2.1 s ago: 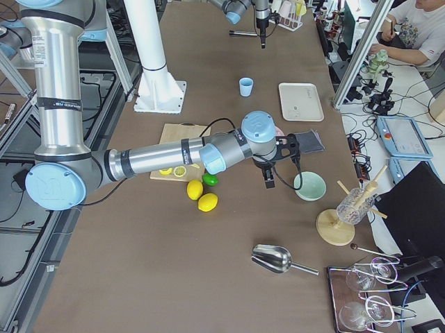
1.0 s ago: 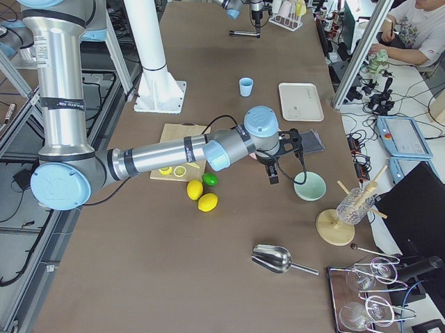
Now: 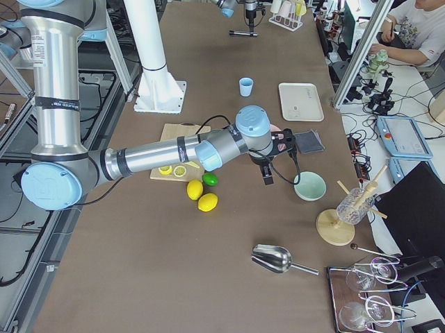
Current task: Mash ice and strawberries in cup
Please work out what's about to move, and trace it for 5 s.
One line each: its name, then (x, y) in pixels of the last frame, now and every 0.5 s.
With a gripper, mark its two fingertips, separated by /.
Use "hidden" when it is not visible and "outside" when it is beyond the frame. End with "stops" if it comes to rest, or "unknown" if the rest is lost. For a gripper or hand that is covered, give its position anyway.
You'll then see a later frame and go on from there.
steel muddler with black tip: (244, 33) (244, 34) (244, 34) (249, 32) (268, 26) (279, 26) (276, 37) (266, 51) (256, 66) stops
robot's left gripper: (250, 30)/(250, 36) (251, 31)/(251, 36) (252, 34)/(252, 36) (254, 34)/(254, 36) (277, 26)/(277, 27) (297, 12)/(297, 14) (287, 24)/(287, 27) (270, 46)/(270, 49) (263, 58)/(263, 60) (261, 61)/(260, 64) (267, 53)/(266, 56)
robot's right gripper: (264, 158)/(269, 180) (261, 158)/(266, 180) (261, 159)/(266, 181) (260, 159)/(265, 181) (260, 158)/(265, 181) (258, 161)/(262, 183) (252, 166)/(255, 188) (249, 164)/(253, 186) stops

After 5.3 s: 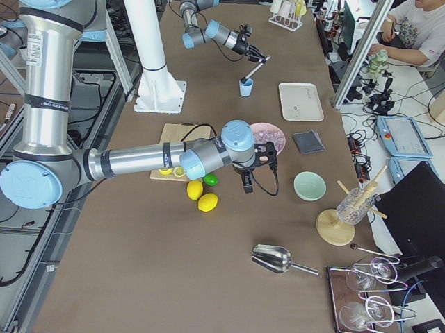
steel muddler with black tip: (255, 69) (255, 73) (266, 54) (271, 34) (264, 23) (251, 19) (242, 18) (240, 25) (239, 31) (238, 36) (238, 39)
robot's left gripper: (265, 60)/(265, 62) (263, 66)/(263, 68) (275, 49)/(275, 51) (290, 25)/(290, 26) (275, 18)/(276, 20) (260, 17)/(261, 18) (249, 18)/(250, 20) (246, 20)/(247, 22) (247, 31)/(247, 33) (247, 37)/(247, 39) (249, 32)/(249, 37)
robot's right gripper: (246, 165)/(249, 187) (246, 164)/(249, 187) (246, 164)/(250, 186) (248, 164)/(252, 187) (248, 164)/(251, 187) (244, 168)/(246, 191) (242, 171)/(245, 194) (242, 174)/(244, 198) (242, 175)/(244, 198) (241, 176)/(243, 200) (238, 179)/(240, 202)

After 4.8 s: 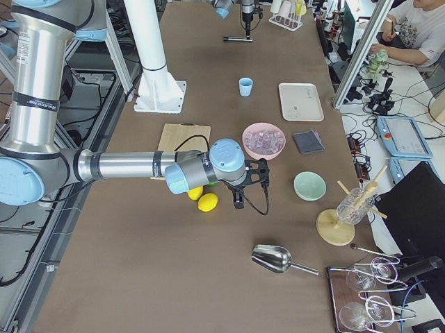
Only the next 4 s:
robot's left gripper: (247, 36)/(247, 39) (253, 23)/(255, 28) (261, 10)/(263, 15) outside outside outside stops
robot's right gripper: (239, 178)/(241, 202) (238, 179)/(240, 202) (239, 177)/(242, 201) (238, 179)/(240, 202) (236, 182)/(239, 206) (241, 178)/(243, 202) (260, 161)/(263, 185) (269, 151)/(273, 174) (270, 150)/(274, 173)

